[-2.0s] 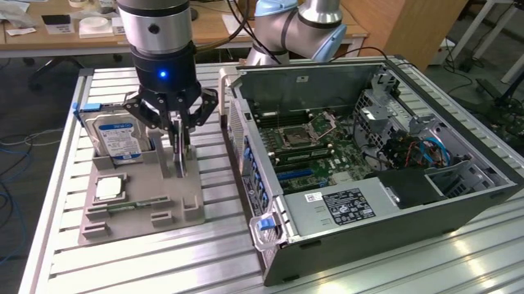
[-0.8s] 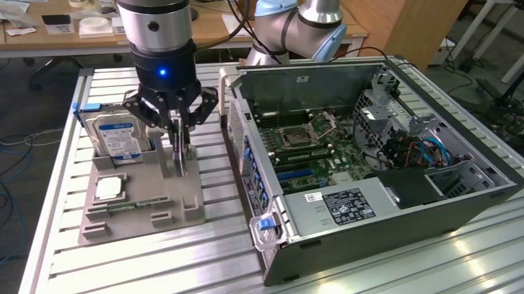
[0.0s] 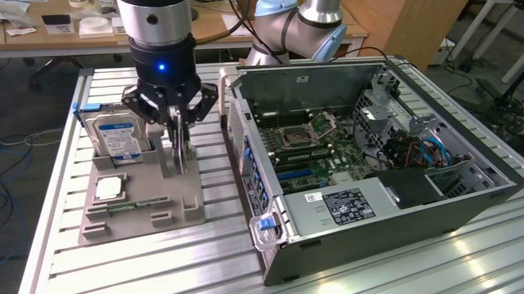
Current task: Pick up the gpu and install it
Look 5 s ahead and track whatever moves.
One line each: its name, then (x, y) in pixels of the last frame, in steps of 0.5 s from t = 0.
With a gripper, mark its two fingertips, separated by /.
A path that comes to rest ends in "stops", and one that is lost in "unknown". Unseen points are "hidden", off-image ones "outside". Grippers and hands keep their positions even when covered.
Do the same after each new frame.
graphics card: (178, 144) (178, 141) (178, 139) (177, 138) (177, 138) (177, 136) (177, 135) (176, 131) (176, 127) (175, 124) (175, 122)
gripper: (186, 139)/(174, 139) (185, 136)/(174, 136) (185, 134)/(173, 135) (185, 133)/(173, 134) (185, 132)/(173, 133) (185, 131)/(173, 132) (185, 130)/(173, 130) (184, 127)/(172, 127) (184, 123)/(171, 123) (183, 120)/(171, 121) (183, 118)/(171, 118)

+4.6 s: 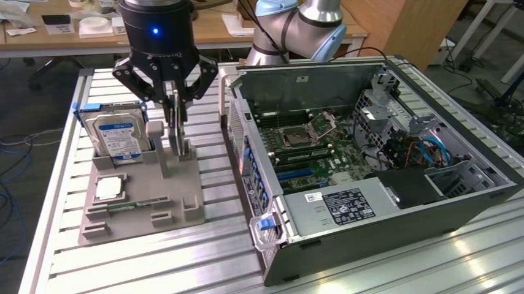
graphics card: (175, 124) (175, 122) (175, 120) (175, 118) (174, 116) (174, 115) (174, 113) (173, 112) (173, 111) stops
gripper: (183, 119)/(171, 120) (183, 117)/(170, 118) (183, 116)/(170, 116) (182, 114)/(170, 114) (182, 111)/(170, 112) (182, 110)/(169, 110) (182, 108)/(169, 109) (182, 107)/(169, 108) (181, 106)/(169, 107) stops

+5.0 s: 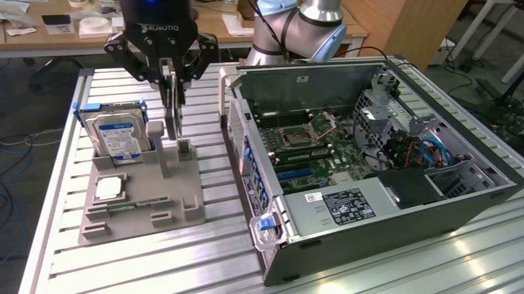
graphics card: (173, 107) (172, 102) (171, 97) (171, 94) (170, 91) (175, 88) (179, 85) (184, 83) (189, 83) (194, 82) (199, 82)
gripper: (181, 102)/(168, 103) (180, 98)/(167, 99) (180, 93)/(166, 94) (179, 89)/(166, 89) (179, 87)/(165, 88) (178, 82)/(164, 82) (182, 81)/(168, 81) (194, 80)/(181, 80) (203, 79)/(189, 79) (207, 78)/(193, 79) (208, 78)/(194, 79)

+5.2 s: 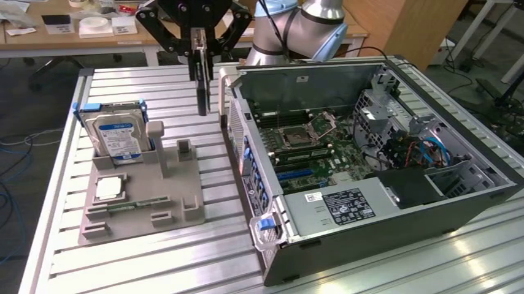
graphics card: (201, 82) (206, 82) (209, 82) (212, 82) (215, 82) (217, 82) (218, 82) (220, 82) (220, 82) (225, 82) (231, 82)
gripper: (208, 78)/(194, 79) (212, 78)/(199, 79) (214, 78)/(201, 79) (216, 78)/(203, 79) (219, 78)/(206, 78) (222, 78)/(209, 78) (223, 78)/(210, 78) (224, 78)/(211, 78) (224, 78)/(211, 78) (226, 78)/(213, 78) (233, 78)/(220, 78)

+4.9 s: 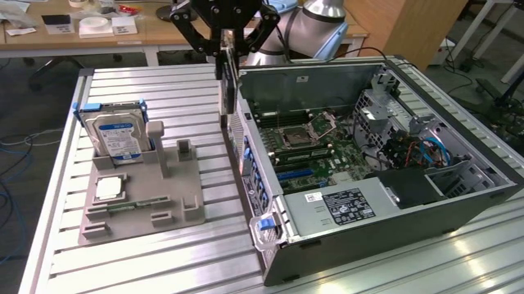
graphics card: (229, 82) (238, 82) (248, 82) (257, 82) (266, 82) (275, 82) (284, 82) (294, 82) (301, 82) (306, 82) (312, 82)
gripper: (232, 78)/(219, 78) (238, 78)/(226, 78) (249, 77)/(237, 78) (258, 78)/(246, 78) (267, 78)/(255, 78) (272, 78)/(261, 78) (277, 79)/(265, 79) (289, 78)/(278, 79) (300, 77)/(289, 78) (310, 77)/(300, 78) (315, 77)/(305, 78)

